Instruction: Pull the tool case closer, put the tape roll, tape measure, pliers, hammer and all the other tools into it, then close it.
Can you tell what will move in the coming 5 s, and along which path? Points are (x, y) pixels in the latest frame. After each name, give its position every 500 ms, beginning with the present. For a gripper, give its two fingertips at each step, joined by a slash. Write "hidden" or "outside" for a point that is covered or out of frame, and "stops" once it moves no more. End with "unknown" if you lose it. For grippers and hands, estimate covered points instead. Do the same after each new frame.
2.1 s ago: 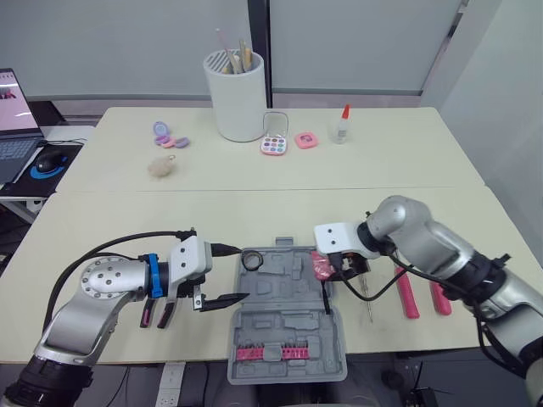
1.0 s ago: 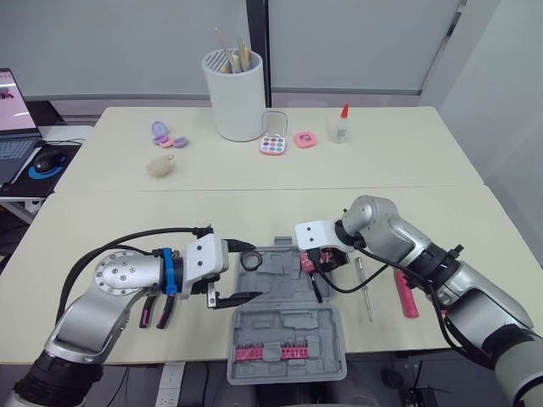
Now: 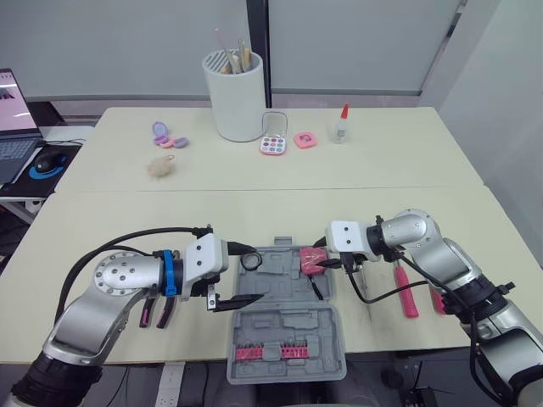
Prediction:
pink and black pliers: (164, 292) (164, 292) (164, 292) (164, 292) (164, 292) (164, 292) (164, 292) (165, 291) (165, 291) (166, 290) (181, 281)
left gripper: (257, 250)/(264, 295) (253, 250)/(260, 294) (251, 253)/(256, 298) (250, 254)/(255, 298) (203, 264)/(217, 299) (145, 276)/(170, 301) (87, 289)/(122, 303) (111, 286)/(142, 295) (135, 283)/(161, 288) (159, 281)/(181, 281) (178, 275)/(196, 282)
right gripper: (312, 246)/(315, 265) (313, 245)/(313, 263) (311, 247)/(310, 264) (310, 248)/(309, 264) (353, 253)/(348, 274) (406, 258)/(398, 287) (460, 263)/(447, 299) (416, 255)/(410, 297) (373, 248)/(373, 294) (329, 240)/(336, 292) (331, 239)/(335, 290)

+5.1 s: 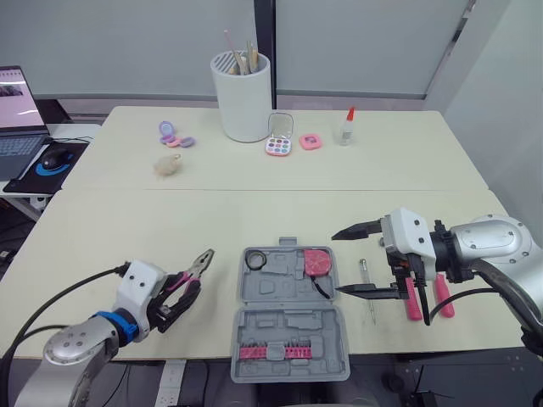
pink and black pliers: (184, 279) (254, 278) (263, 287) (264, 285) (274, 278) (283, 271) (287, 279) (275, 283) stops
left gripper: (182, 274)/(199, 282) (258, 265)/(264, 285) (269, 277)/(272, 296) (267, 275)/(269, 297) (249, 271)/(250, 304) (231, 268)/(230, 312) (215, 269)/(215, 313) (217, 264)/(217, 308) (218, 266)/(218, 309) stops
right gripper: (331, 238)/(334, 289) (321, 251)/(322, 300) (285, 264)/(284, 304) (285, 272)/(284, 299) (295, 267)/(294, 288) (305, 263)/(305, 276) (302, 272)/(302, 282) (291, 276)/(291, 286) (281, 274)/(281, 282) (271, 273)/(272, 277) (278, 278)/(278, 283)

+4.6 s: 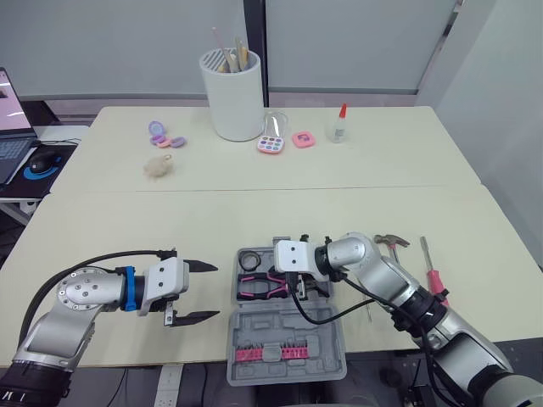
pink tape measure: hidden hidden (313, 262) (313, 262) (313, 262) (312, 255) (312, 244) (312, 235) stops
pink and black pliers: (277, 286) (277, 286) (277, 286) (277, 286) (277, 286) (275, 276) (276, 263) (277, 253) stops
grey tool case: (286, 314) (286, 314) (286, 314) (286, 314) (286, 314) (283, 303) (283, 288) (283, 276) stops
black tape roll: (251, 260) (251, 260) (251, 260) (251, 260) (251, 260) (252, 251) (254, 240) (255, 231) stops
left gripper: (218, 270)/(220, 311) (219, 267)/(221, 309) (198, 269)/(208, 308) (218, 304)/(220, 313) (234, 306)/(234, 310) (241, 292)/(241, 295) (244, 277)/(244, 280) (246, 266)/(246, 269) (244, 266)/(244, 269) (243, 268)/(243, 269) (234, 271)/(234, 274)
right gripper: (269, 272)/(270, 276) (280, 280)/(280, 284) (305, 259)/(305, 263) (339, 290)/(339, 293) (334, 299)/(334, 302) (325, 292)/(325, 295) (323, 278)/(323, 281) (322, 268)/(322, 270) (320, 266)/(320, 269) (320, 266)/(320, 269) (338, 260)/(338, 263)

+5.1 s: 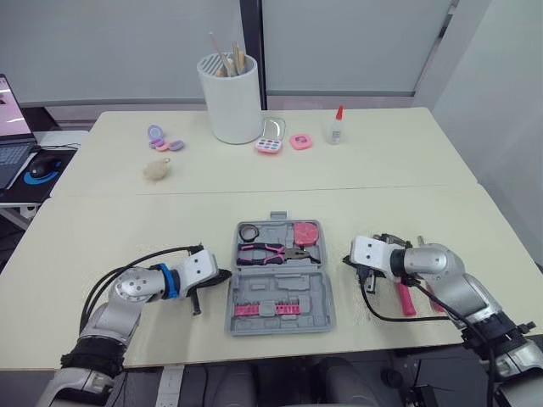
clear tester screwdriver: (363, 287) (363, 287) (363, 287) (363, 287) (363, 287) (364, 288) (366, 288) (367, 258) (309, 272) (283, 279) (278, 278)
left gripper: (232, 272)/(232, 275) (179, 283)/(190, 295) (126, 295)/(148, 315) (140, 289)/(159, 321) (218, 269)/(223, 316) (223, 274)/(226, 322) (228, 267)/(230, 315) (228, 259)/(232, 306) (216, 260)/(220, 305) (215, 268)/(218, 313) (213, 269)/(216, 314)
right gripper: (342, 259)/(342, 261) (403, 271)/(395, 286) (464, 283)/(448, 311) (465, 276)/(443, 308) (388, 274)/(360, 295) (372, 276)/(349, 283) (367, 283)/(361, 285) (366, 255)/(361, 258) (306, 270)/(306, 275) (283, 276)/(283, 281) (278, 275)/(278, 280)

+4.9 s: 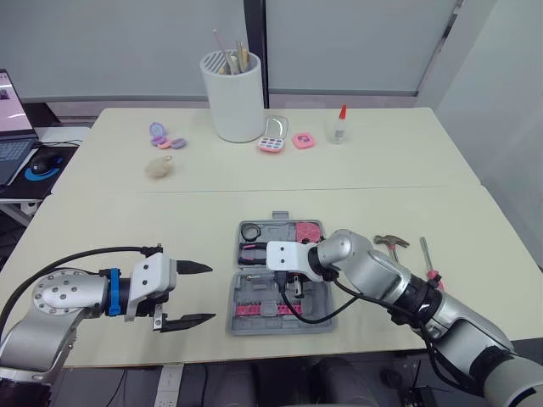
left gripper: (213, 270)/(216, 315) (213, 268)/(216, 312) (215, 266)/(218, 310) (216, 268)/(220, 312) (212, 267)/(219, 309) (150, 270)/(174, 297) (113, 284)/(145, 303) (115, 288)/(147, 308) (171, 248)/(195, 280) (253, 242)/(260, 291) (251, 248)/(259, 298)
right gripper: (279, 275)/(279, 280) (273, 275)/(273, 281) (275, 275)/(275, 279) (272, 276)/(272, 280) (266, 265)/(266, 269) (400, 261)/(400, 265) (480, 272)/(470, 283) (505, 278)/(479, 305) (484, 269)/(461, 296) (417, 248)/(388, 264) (405, 259)/(383, 263)

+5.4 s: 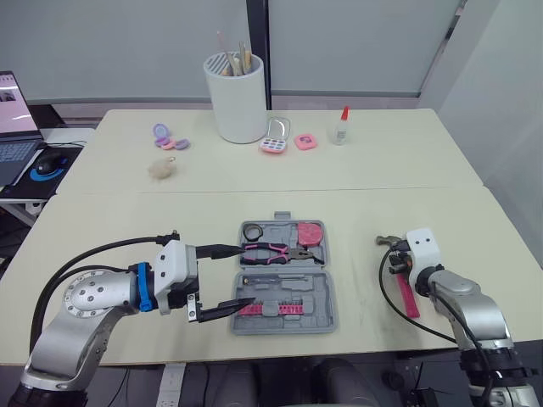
pink-handled hammer: (401, 276) (393, 282) (370, 286) (361, 287) (361, 287) (361, 287) (361, 287) (374, 282) (385, 276) (380, 271) (376, 268)
left gripper: (246, 250)/(255, 298) (243, 250)/(252, 298) (243, 253)/(252, 301) (243, 256)/(251, 304) (246, 258)/(255, 307) (245, 268)/(253, 317) (247, 265)/(259, 314) (251, 260)/(261, 309) (257, 254)/(268, 302) stops
right gripper: (401, 259)/(392, 261) (386, 265)/(378, 267) (368, 267)/(359, 269) (365, 256)/(347, 266) (354, 239)/(368, 273) (345, 270)/(367, 272) (351, 265)/(360, 266) (370, 262)/(377, 264) (387, 262)/(392, 265) (384, 271)/(383, 275) (381, 278)/(376, 282)

